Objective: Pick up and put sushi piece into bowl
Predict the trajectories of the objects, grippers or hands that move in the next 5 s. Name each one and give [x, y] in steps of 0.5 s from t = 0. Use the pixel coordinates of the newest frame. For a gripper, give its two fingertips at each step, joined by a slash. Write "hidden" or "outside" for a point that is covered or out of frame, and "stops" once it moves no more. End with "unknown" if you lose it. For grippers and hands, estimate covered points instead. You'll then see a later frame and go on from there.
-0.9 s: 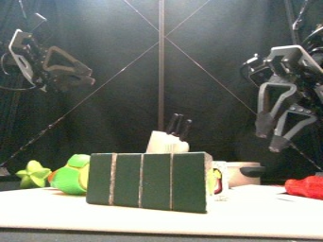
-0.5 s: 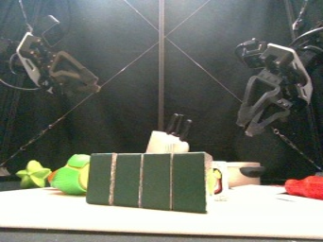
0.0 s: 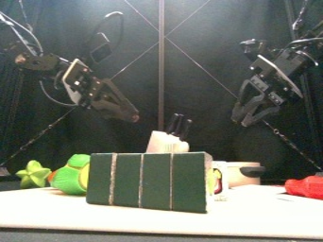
left gripper: [136, 119]/[138, 117] [171, 159]/[170, 156] [178, 165]/[175, 161] [185, 171]/[181, 167] [188, 177]/[183, 173] [189, 180]/[185, 177] [176, 170]/[174, 167] [144, 142]/[144, 140] [120, 133]/[122, 132] [109, 155]/[112, 154] [101, 174]/[104, 172]
right gripper: [235, 121]/[245, 126] [241, 123]/[252, 128] [241, 125]/[252, 130] [242, 128]/[253, 133] [243, 129]/[253, 134] [243, 131]/[253, 135] [242, 132]/[252, 137] [238, 134]/[248, 139] [234, 134]/[244, 140] [229, 132]/[238, 137] [225, 130]/[233, 135]

